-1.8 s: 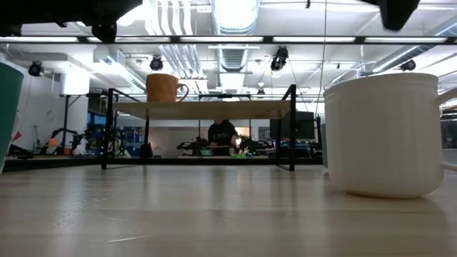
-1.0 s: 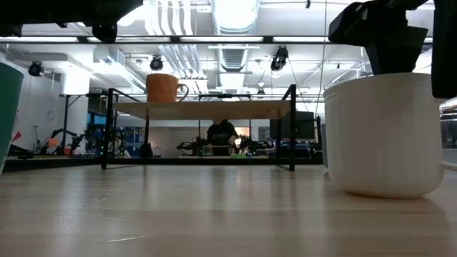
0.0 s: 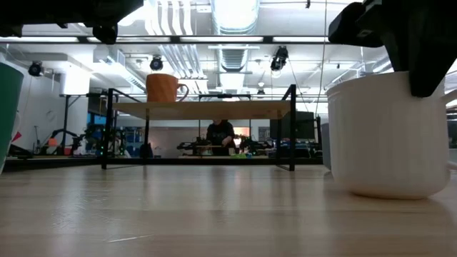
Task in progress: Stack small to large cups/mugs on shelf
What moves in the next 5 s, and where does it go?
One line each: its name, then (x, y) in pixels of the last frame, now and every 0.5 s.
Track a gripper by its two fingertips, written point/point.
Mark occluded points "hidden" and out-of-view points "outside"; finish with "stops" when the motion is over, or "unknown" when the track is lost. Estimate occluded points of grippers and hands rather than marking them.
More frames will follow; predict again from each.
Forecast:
white mug: (393, 134) (396, 133) (366, 62) (295, 36) (272, 44) (249, 51) (231, 57) (218, 64) (206, 70) (208, 77) (209, 80)
robot's right gripper: (413, 101)/(411, 101) (413, 96)/(413, 96) (368, 28)/(368, 28) (297, 8)/(297, 8) (264, 24)/(264, 24) (253, 42)/(253, 42) (230, 38)/(230, 38) (216, 50)/(216, 50) (208, 62)/(208, 62) (209, 69)/(209, 69) (212, 71)/(212, 71)

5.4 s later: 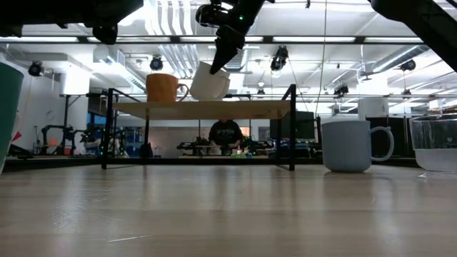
robot's left gripper: (141, 0)/(141, 0) (141, 0)/(141, 0) (141, 0)/(141, 0) (141, 0)/(141, 0) (141, 0)/(141, 0) (141, 0)/(141, 0) (141, 0)/(141, 0) (141, 0)/(141, 0) (141, 0)/(141, 0) outside outside
robot's right gripper: (212, 73)/(212, 73) (213, 74)/(213, 74) (214, 76)/(214, 76) (214, 76)/(214, 76) (214, 76)/(214, 76) (211, 74)/(211, 74) (209, 73)/(210, 73) (207, 72)/(208, 72) (207, 57)/(209, 58) (223, 20)/(223, 21) outside

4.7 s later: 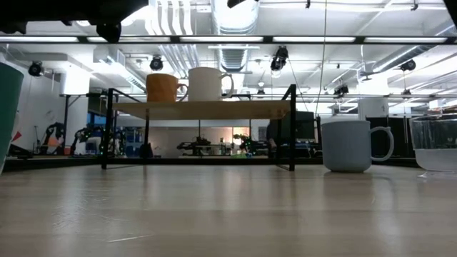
robot's left gripper: outside (167, 5)/(167, 5) (203, 40)/(203, 40) (213, 71)/(213, 71) (210, 78)/(210, 78) (208, 80)/(208, 80) (206, 82)/(206, 82) (205, 80)/(205, 80) stops
robot's right gripper: (230, 5)/(230, 6) outside outside outside outside outside outside (296, 4)/(296, 4) (290, 14)/(290, 14) stops

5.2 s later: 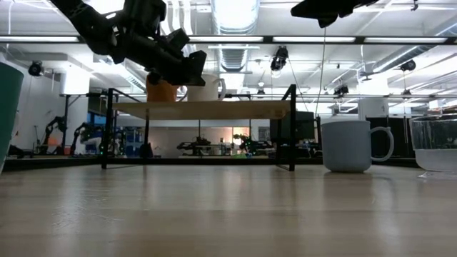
robot's left gripper: (202, 81)/(202, 81) (201, 49)/(201, 49) (176, 4)/(176, 4) (106, 42)/(106, 42) outside outside outside outside outside outside outside

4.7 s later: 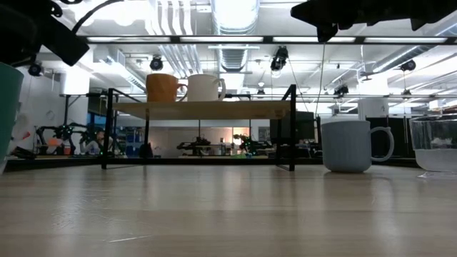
blue and white floral mug: (4, 133) (8, 133) (44, 85) (95, 50) (151, 48) (172, 53) (172, 57) (170, 61) (167, 66) (165, 70) (164, 73)
robot's left gripper: outside outside outside (80, 7)/(80, 7) (141, 19)/(141, 19) (157, 31)/(157, 31) (156, 37)/(156, 37) (155, 40)/(155, 40) (155, 42)/(155, 42) (150, 52)/(150, 52) (149, 53)/(149, 53)

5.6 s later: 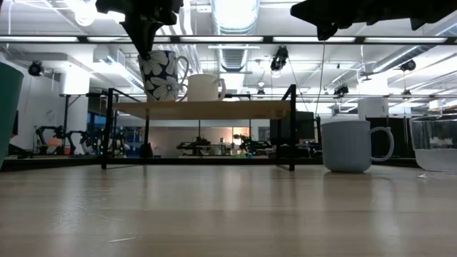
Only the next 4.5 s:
robot's left gripper: (146, 58)/(146, 58) (147, 57)/(146, 58) (148, 57)/(146, 57) (149, 57)/(146, 57) (151, 56)/(146, 57) (152, 54)/(144, 56) (149, 42)/(142, 45) (157, 14)/(154, 14) (167, 42)/(167, 42) (171, 59)/(171, 59)
robot's right gripper: (290, 12)/(290, 12) (290, 11)/(289, 11) (290, 11)/(289, 11) (290, 11)/(289, 11) (290, 11)/(289, 11) (290, 11)/(289, 11) (289, 10)/(289, 11) (290, 12)/(290, 12) (292, 27)/(292, 27) (294, 33)/(293, 33)

